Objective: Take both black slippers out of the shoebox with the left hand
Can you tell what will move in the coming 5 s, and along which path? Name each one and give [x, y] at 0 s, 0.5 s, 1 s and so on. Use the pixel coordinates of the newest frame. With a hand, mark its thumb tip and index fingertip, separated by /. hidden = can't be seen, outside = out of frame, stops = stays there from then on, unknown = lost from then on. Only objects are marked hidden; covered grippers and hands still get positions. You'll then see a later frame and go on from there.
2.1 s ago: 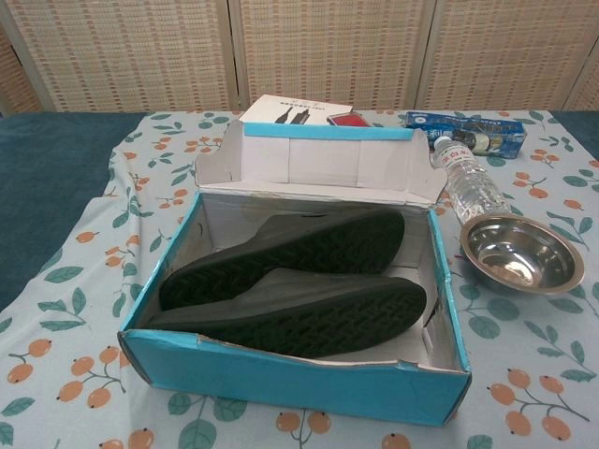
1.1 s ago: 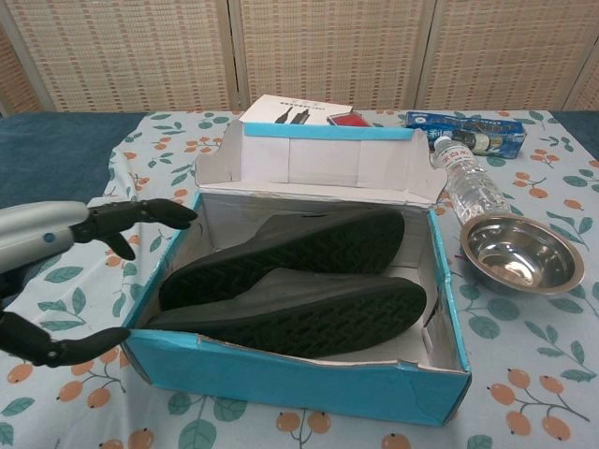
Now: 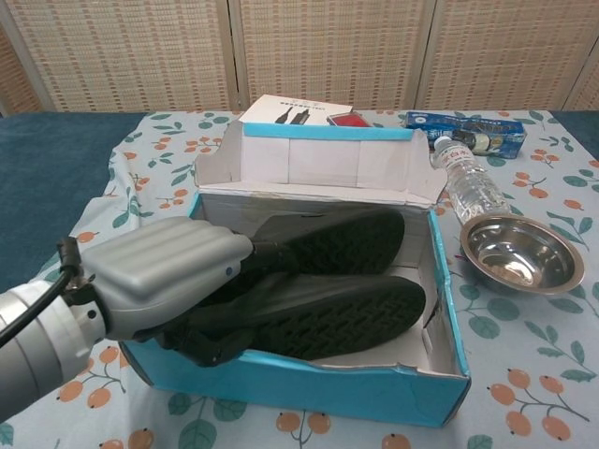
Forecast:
black slipper: [291, 316] [290, 322] [289, 327] [292, 331] [307, 305] [336, 234] [298, 224] [252, 137] [95, 78] [5, 135] [5, 200]
black slipper: [288, 257] [287, 258] [285, 260] [286, 262] [305, 258] [351, 242] [303, 279] stops
turquoise shoebox: [304, 280] [303, 281] [302, 283] [302, 285] [319, 280] [361, 261] [308, 276] [295, 280] stops
left robot hand: [255, 333]/[298, 272] [249, 334]/[284, 288] [246, 341]/[277, 301] [248, 337]/[278, 300] [255, 308]/[288, 269] [264, 245]/[306, 198] [227, 231]/[271, 180] [184, 152]/[222, 93] [66, 78]/[92, 21] outside [2, 218]/[10, 157]

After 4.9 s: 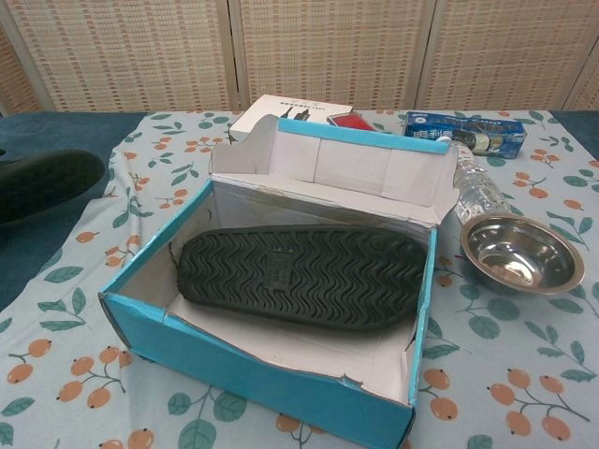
black slipper: [5, 195] [9, 221] [33, 257] stops
black slipper: [304, 276] [304, 276] [304, 276] [304, 276] [304, 276] [304, 276] [301, 273] [296, 276] [287, 298] [276, 280] [274, 243]
turquoise shoebox: [294, 280] [294, 280] [294, 280] [294, 280] [294, 280] [293, 279] [290, 279] [286, 281] [284, 291] [290, 289] [298, 285]
left robot hand: [0, 210]/[5, 152] [10, 248]/[31, 177] [0, 262]/[9, 194] [36, 226]/[92, 127] [167, 268]/[224, 176] [218, 275]/[264, 198] [236, 288]/[280, 218] [246, 291]/[285, 229] [248, 308]/[276, 250] [250, 304]/[259, 241] [251, 272]/[255, 199]

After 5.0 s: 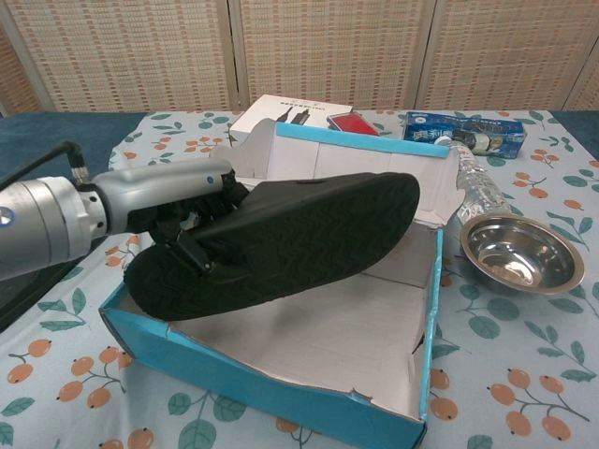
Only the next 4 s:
black slipper: [274, 243] [159, 109] [14, 142] [2, 201] [0, 235] [0, 257] stops
left robot hand: [251, 272]/[255, 199] [137, 146]/[119, 60] outside outside outside outside outside outside outside

